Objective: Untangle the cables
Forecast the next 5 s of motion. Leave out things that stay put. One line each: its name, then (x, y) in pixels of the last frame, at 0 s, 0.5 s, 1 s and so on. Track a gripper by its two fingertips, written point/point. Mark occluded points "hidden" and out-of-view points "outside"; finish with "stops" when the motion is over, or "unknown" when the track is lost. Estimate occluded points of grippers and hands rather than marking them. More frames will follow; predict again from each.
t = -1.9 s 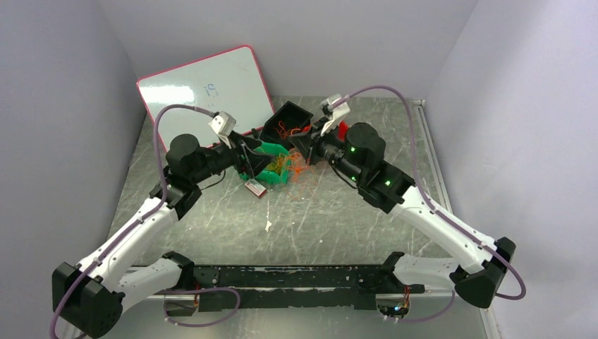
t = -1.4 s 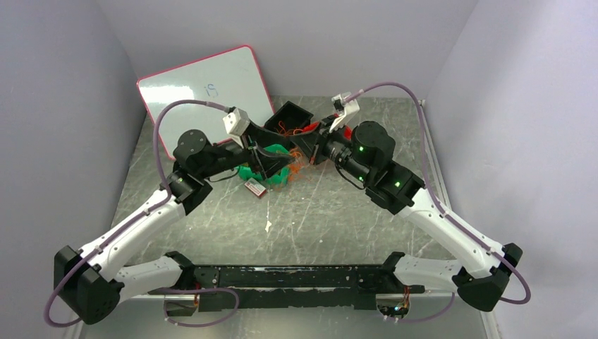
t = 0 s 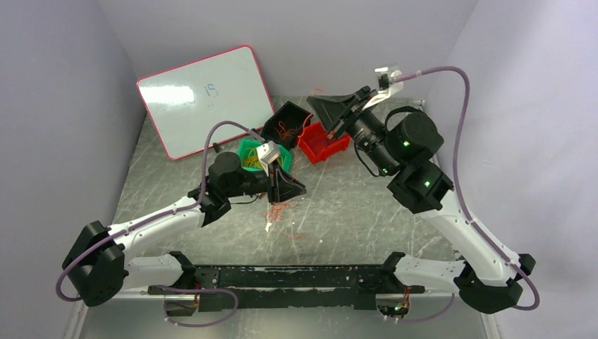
orange cable: (296, 158) (318, 146) (341, 133) (363, 120) (357, 113) (353, 109) (352, 110) (350, 115) (342, 123) (339, 126) (335, 129)
orange cable: (280, 215) (303, 214) (327, 213) (350, 212) (341, 204) (334, 206) (332, 206) (328, 203) (326, 197) (313, 197) (306, 198)
robot's left gripper: (305, 188)/(306, 191) (305, 196)/(307, 200) (305, 200)/(307, 205) (305, 204)/(307, 209) (304, 192)/(311, 203) (319, 183)/(327, 196) (333, 175)/(340, 187) (333, 171)/(333, 172) (327, 158)/(328, 158) (323, 159)/(323, 159) (319, 155)/(320, 155)
robot's right gripper: (310, 96)/(310, 96) (343, 72)/(343, 72) (362, 50)/(362, 50) (381, 33)/(381, 33) (378, 30)/(378, 30) (370, 31)/(370, 31) (371, 32)/(371, 32) (375, 43)/(376, 43) (356, 64)/(356, 64) (377, 72)/(377, 72) (366, 75)/(366, 75)

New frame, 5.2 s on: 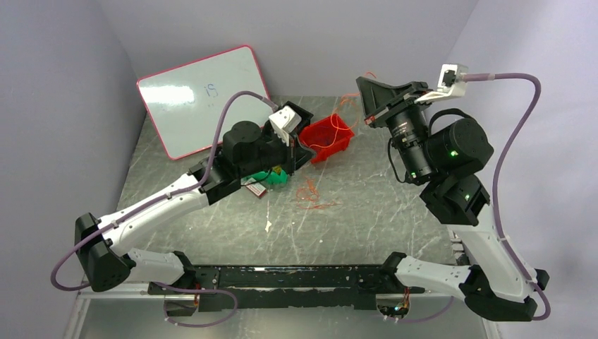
orange cable: (332, 132) (318, 150) (313, 154) (308, 144) (302, 134) (298, 126) (301, 127) (312, 115) (314, 106) (304, 118) (299, 130)
orange cable: (310, 196) (304, 189) (290, 186) (291, 181) (292, 175) (292, 173) (300, 180) (306, 203) (306, 212) stops
robot's left gripper: (316, 153)/(317, 154) (307, 145)/(307, 145) (303, 129)/(303, 130) (299, 120)/(300, 120) (297, 119)/(297, 120) (296, 119)/(297, 120) (304, 124)/(304, 125) (316, 112)/(316, 112) (313, 95)/(313, 96) (300, 105)/(300, 106) (297, 117)/(297, 118)
robot's right gripper: (361, 78)/(361, 78) (356, 129)/(370, 131) (356, 171)/(371, 166) (302, 201)/(310, 184) (295, 197)/(301, 177) (279, 170)/(289, 152) (278, 159)/(284, 150) (297, 182)/(303, 177) (305, 195)/(315, 186) (313, 182)/(326, 165) (308, 171)/(323, 149)

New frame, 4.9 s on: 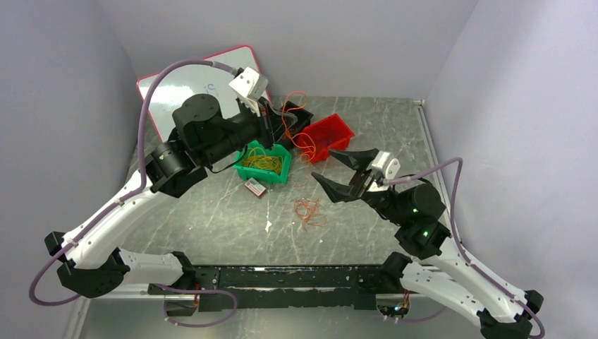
orange cable: (299, 130) (299, 131) (298, 131) (308, 127) (320, 112) (314, 97) (304, 96) (298, 101) (290, 113) hidden hidden
robot's left gripper: (297, 117)/(297, 117) (297, 118)/(298, 118) (296, 119)/(297, 119) (295, 123)/(298, 125) (279, 128)/(292, 137) (250, 134)/(266, 139) (218, 142)/(236, 143) (211, 150)/(228, 151) (208, 152)/(225, 152) stops
robot's right gripper: (312, 171)/(327, 150) (302, 158)/(318, 139) (306, 144)/(311, 139) (312, 138)/(312, 138) (332, 126)/(332, 126) (328, 111)/(328, 111) (325, 107)/(325, 107) (311, 94)/(311, 94) (309, 93)/(309, 92) (298, 109)/(298, 109) (286, 122)/(286, 122)

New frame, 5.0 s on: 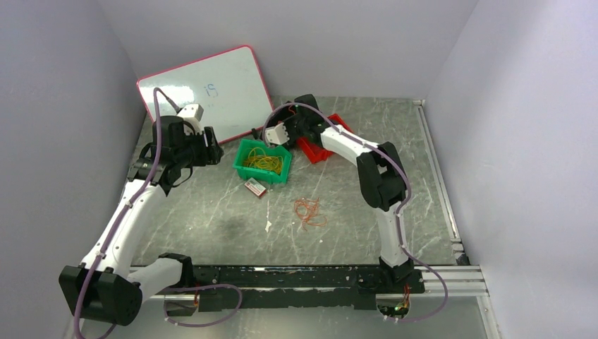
robot's right gripper: (286, 122)/(286, 122) (286, 129)/(285, 126) (289, 123)/(288, 110) (296, 108)/(302, 96) (303, 103)/(314, 102) (294, 101)/(303, 106) (294, 103)/(302, 109) (293, 104)/(300, 110) (294, 104)/(301, 110) (292, 103)/(298, 109) (295, 108)/(295, 108)

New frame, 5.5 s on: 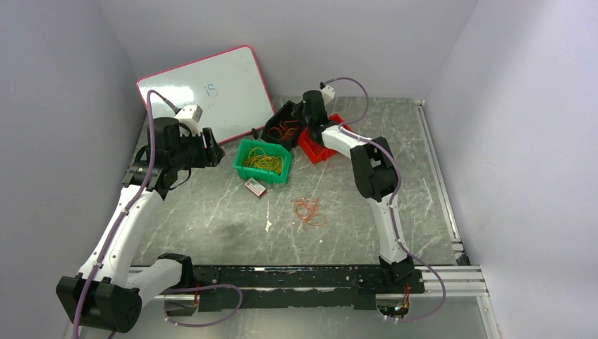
robot's right gripper: (295, 107)/(295, 107) (290, 110)/(290, 110) (286, 121)/(286, 121) (279, 132)/(279, 132) (285, 119)/(291, 120) (293, 106)/(303, 106) (315, 127)/(326, 125) (300, 191)/(306, 183) (305, 204)/(310, 196) (306, 207)/(311, 199) (299, 203)/(304, 195)

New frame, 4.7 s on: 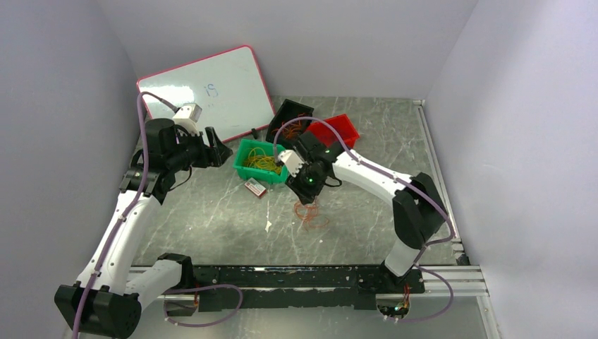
orange cable: (307, 213) (308, 213) (308, 214) (304, 202) (297, 183) (301, 166) (307, 138) (302, 127) stops
robot's left gripper: (213, 149)/(231, 151) (213, 149)/(231, 150) (213, 149)/(231, 150) (213, 149)/(231, 150) (222, 142)/(239, 147) (248, 148)/(261, 158) (260, 148)/(273, 162) (275, 149)/(288, 161) (276, 152)/(290, 165) (275, 153)/(286, 173) (282, 160)/(290, 179)
robot's right gripper: (303, 203)/(307, 195) (299, 208)/(304, 200) (304, 210)/(308, 202) (305, 203)/(305, 203) (300, 174)/(300, 174) (304, 148)/(304, 148) (312, 117)/(312, 117) (312, 97)/(312, 97) (310, 92)/(310, 92) (308, 90)/(308, 90) (302, 92)/(302, 92)

